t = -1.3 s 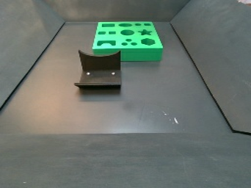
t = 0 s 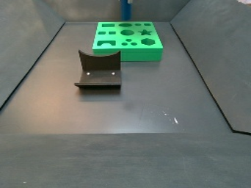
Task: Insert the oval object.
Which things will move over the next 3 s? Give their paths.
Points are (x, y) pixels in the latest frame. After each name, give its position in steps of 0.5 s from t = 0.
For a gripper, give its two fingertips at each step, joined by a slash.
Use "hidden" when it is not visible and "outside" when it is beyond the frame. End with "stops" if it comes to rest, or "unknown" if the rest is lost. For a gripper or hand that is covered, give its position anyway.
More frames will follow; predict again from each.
blue oval peg: (126, 8) (126, 12) (126, 14) (125, 15) (124, 17) (125, 20) (125, 22)
robot gripper: (130, 4)/(121, 1) (129, 9)/(124, 6) (127, 12)/(124, 9) (125, 16)/(125, 13) (123, 19)/(126, 16) (124, 22)/(126, 18) (124, 23)/(126, 20)

